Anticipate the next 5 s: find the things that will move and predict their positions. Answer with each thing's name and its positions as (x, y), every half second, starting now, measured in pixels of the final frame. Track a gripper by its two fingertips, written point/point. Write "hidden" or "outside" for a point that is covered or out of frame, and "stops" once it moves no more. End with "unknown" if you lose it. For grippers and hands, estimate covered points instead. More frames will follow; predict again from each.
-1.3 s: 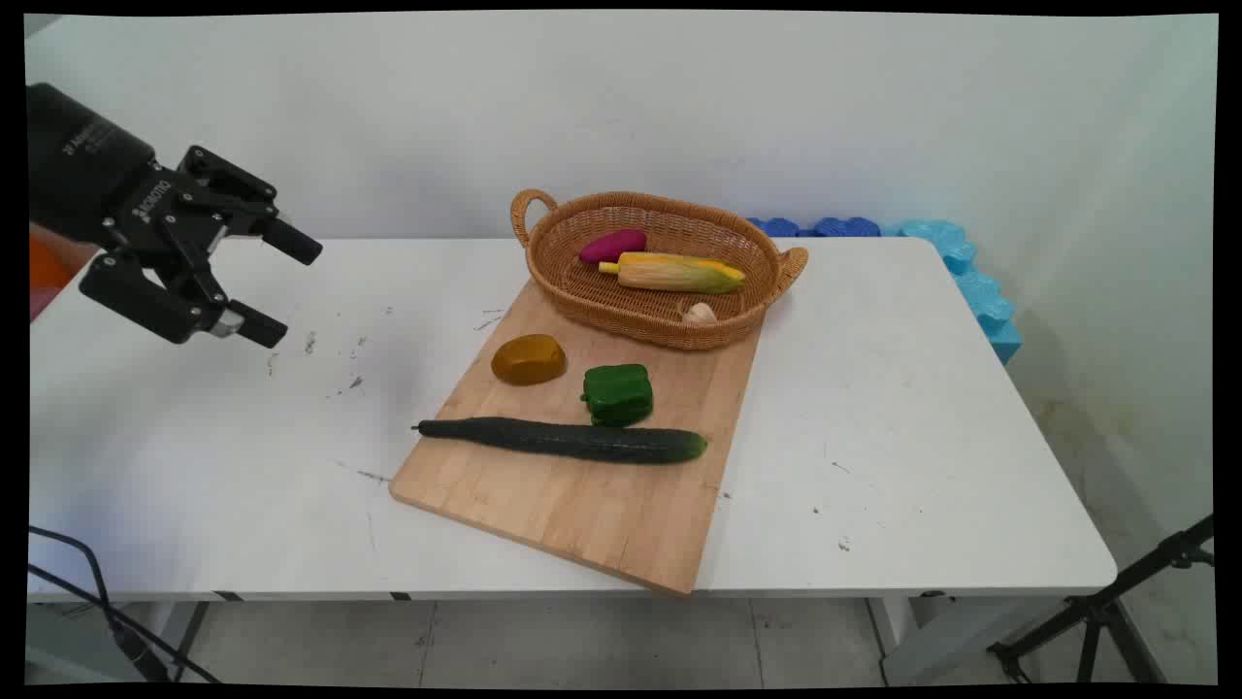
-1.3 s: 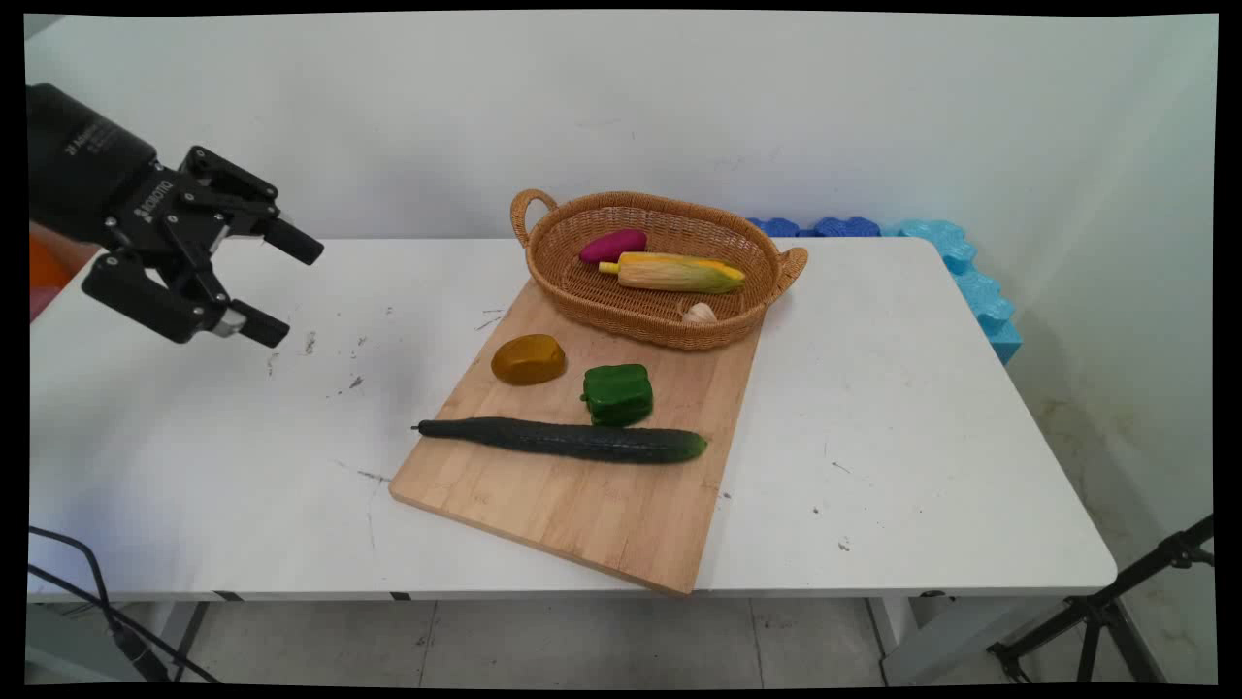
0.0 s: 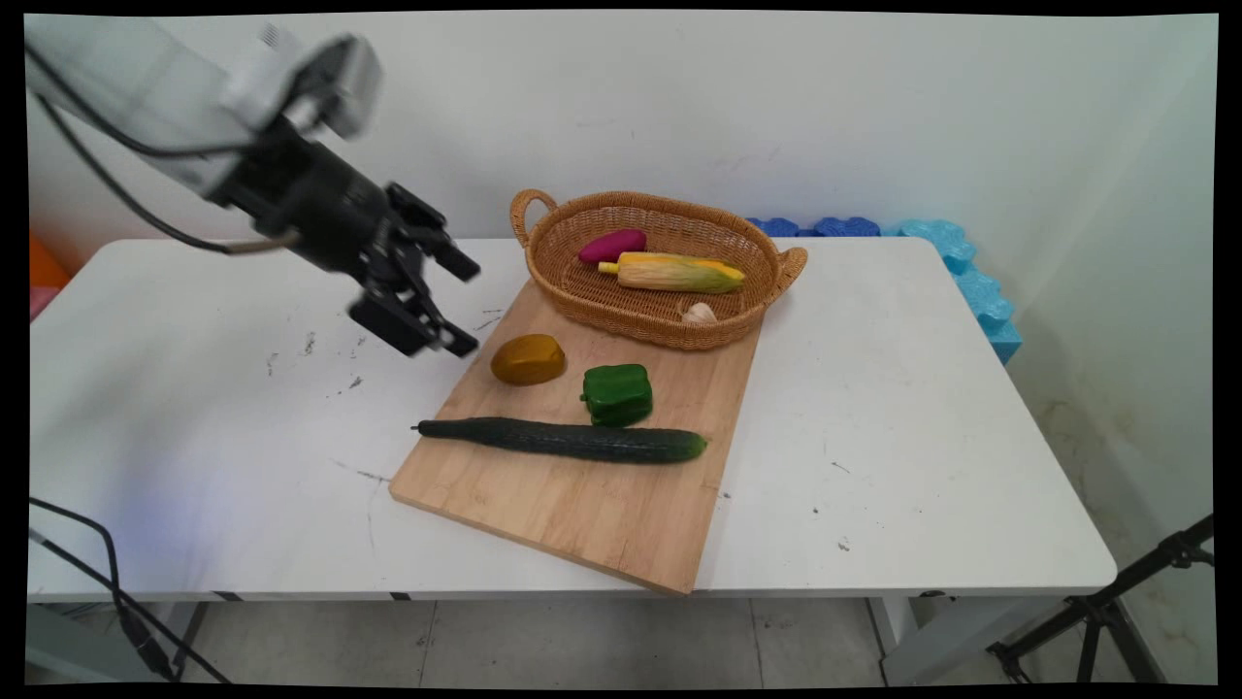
long dark green cucumber: (569, 441) (569, 441) (569, 441) (569, 441) (570, 446) (571, 449) (575, 426) (582, 349) (595, 263) (599, 212) (597, 210)
black two-finger gripper: (473, 274)/(472, 349) (510, 336)/(507, 408) (528, 373)/(514, 441) (544, 392)/(536, 458) (555, 418)/(550, 465) (561, 437)/(557, 465) (563, 413)/(560, 442) (571, 337)/(570, 364) (586, 255)/(583, 280) (596, 204)/(592, 225) (594, 201)/(592, 223)

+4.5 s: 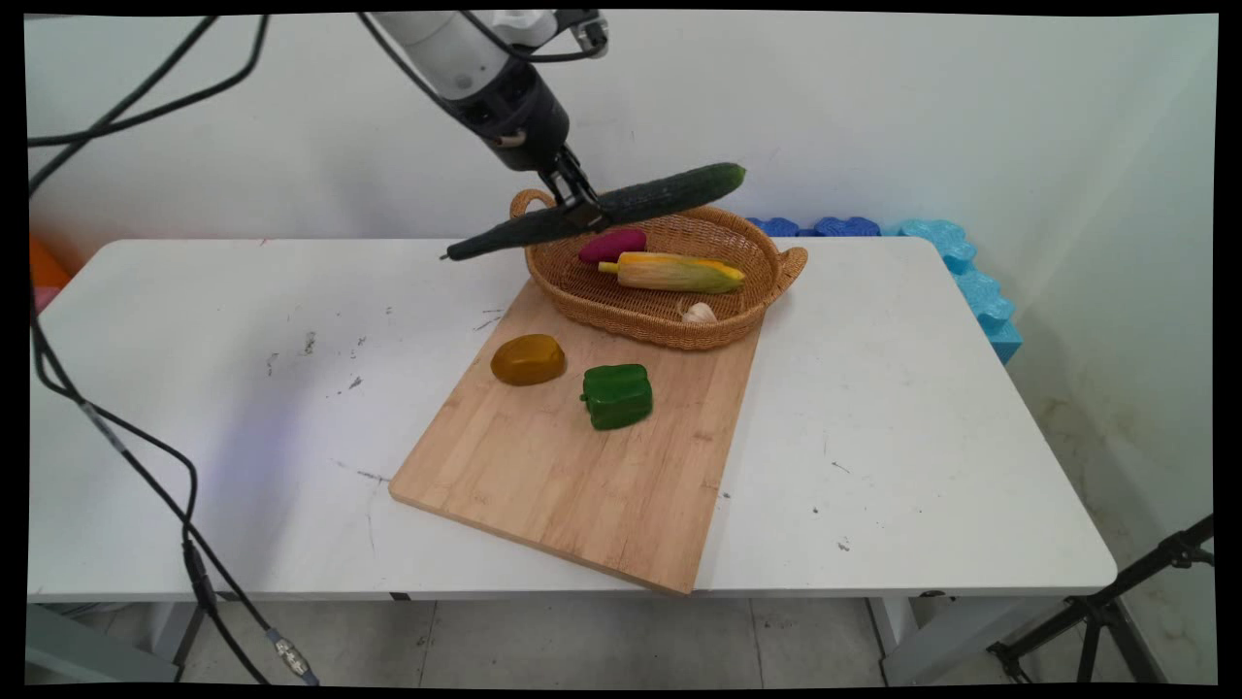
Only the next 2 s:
long dark green cucumber: (600, 212) (597, 210) (594, 214) (596, 222) (598, 239)
black two-finger gripper: (596, 204)/(592, 225) (595, 201)/(592, 223) (596, 204)/(594, 225) (600, 213)/(598, 234) (607, 227)/(609, 254)

